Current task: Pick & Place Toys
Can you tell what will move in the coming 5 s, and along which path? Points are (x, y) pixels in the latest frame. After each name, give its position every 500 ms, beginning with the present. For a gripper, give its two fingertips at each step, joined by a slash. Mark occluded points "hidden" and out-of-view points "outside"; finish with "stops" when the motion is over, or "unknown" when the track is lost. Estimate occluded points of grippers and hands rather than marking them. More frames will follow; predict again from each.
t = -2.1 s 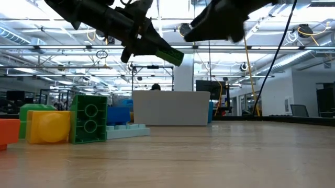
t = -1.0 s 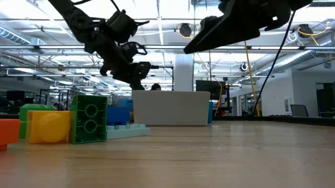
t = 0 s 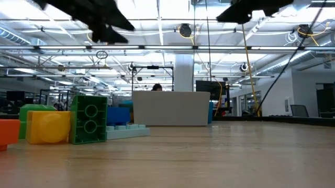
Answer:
robot's left gripper: (129, 42)/(135, 31) (102, 21)/(96, 2) (101, 19)/(97, 1) (101, 20)/(97, 1) (101, 19)/(97, 1) (101, 19)/(97, 1) (101, 19)/(97, 1) (101, 19)/(97, 1) (102, 17)/outside (103, 17)/outside (113, 28)/outside
robot's right gripper: (233, 9)/(219, 20) (245, 16)/(239, 29) (249, 11)/(239, 25) (248, 14)/(238, 28) stops

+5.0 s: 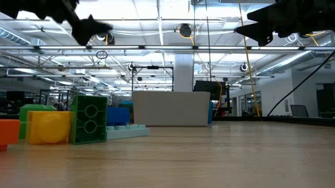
large light green block: (37, 122) (37, 122) (37, 122) (37, 122) (37, 122) (37, 122) (35, 122) (34, 122) (32, 122) (31, 122) (29, 122)
robot's left gripper: (113, 28)/outside (123, 84)/(122, 76) (76, 117)/(85, 109) (63, 123)/(72, 114) (51, 127)/(64, 118) (48, 127)/(66, 116) (66, 119)/(74, 112) (84, 112)/(88, 109) (89, 112)/(100, 105) (58, 123)/(72, 113) (60, 121)/(70, 113)
robot's right gripper: (247, 16)/(238, 29) (246, 19)/(237, 31) (246, 19)/(237, 31) (246, 19)/(237, 31) (246, 19)/(237, 31) (246, 19)/(237, 31) (245, 22)/(236, 33) (239, 28)/(233, 38) stops

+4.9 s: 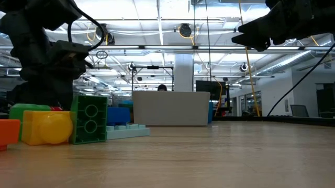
red brick: (53, 120) (47, 120) (43, 120) (43, 120) (43, 120) (43, 120) (48, 120) (66, 120) hidden hidden hidden
large light green block: (30, 122) (25, 123) (16, 123) (16, 123) (16, 123) (16, 123) (16, 123) (15, 123) (12, 123) (8, 123) (7, 123)
robot's left gripper: (62, 120)/(72, 113) (65, 117)/(71, 111) (63, 117)/(69, 112) (88, 107)/(91, 104) (106, 51)/(105, 51) outside outside (75, 112)/(75, 113) (100, 113)/(104, 106) (102, 133)/(104, 135) (125, 97)/(127, 95)

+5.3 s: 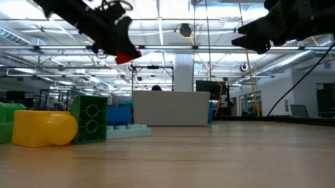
dark blue block: (117, 118) (117, 118) (117, 118) (117, 118) (125, 118) (143, 118) (160, 119) (164, 119) (165, 119) (163, 119) (152, 65)
flat light blue brick: (127, 132) (127, 132) (127, 132) (127, 132) (133, 131) (151, 130) (171, 130) (175, 129) (178, 129) (183, 128) (176, 128)
robot's left gripper: (135, 58)/(140, 56) (135, 93)/(141, 91) (141, 76)/(150, 69) (128, 65)/(119, 53) (126, 117)/(108, 123) (142, 118)/(134, 123) (146, 115)/(146, 116) (177, 64)/(178, 57) (175, 119)/(166, 127) (171, 126)/(169, 128) (163, 36)/(163, 31)

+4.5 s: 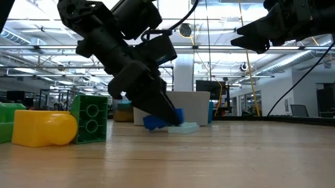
dark blue block: (163, 119) (152, 65) (143, 52) (140, 81) hidden hidden hidden hidden hidden hidden hidden
flat light blue brick: (183, 128) (176, 128) (172, 128) (172, 128) (172, 128) (172, 128) (172, 128) (168, 128) (146, 125) (138, 102) (134, 74)
robot's left gripper: (171, 126)/(169, 128) (163, 36)/(163, 31) (152, 57)/(155, 57) (141, 94)/(147, 93) (143, 87)/(153, 84) (161, 71)/(167, 54) (170, 114)/(185, 103) (158, 136)/(173, 137) (156, 135)/(161, 135) (149, 76)/(153, 75) (142, 63)/(146, 63)
robot's right gripper: (238, 31)/(232, 41) (238, 31)/(232, 41) (238, 31)/(232, 41) (238, 32)/(232, 41) (238, 32)/(232, 41) (236, 32)/(232, 42) (236, 33)/(232, 42) (234, 38)/(230, 47) stops

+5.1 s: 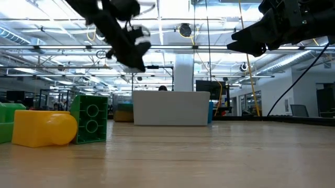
small yellow brick: hidden hidden hidden hidden hidden hidden hidden (128, 77) (145, 52) (143, 74) (138, 95)
robot's left gripper: (139, 70)/(144, 70) (139, 95)/(145, 95) (139, 81)/(152, 76) (116, 53)/(117, 37) (71, 96)/(55, 95) (72, 126)/(51, 136) (81, 125)/(65, 133) (118, 97)/(114, 100) (152, 42)/(155, 42) (138, 81)/(143, 81) (137, 94)/(145, 94)

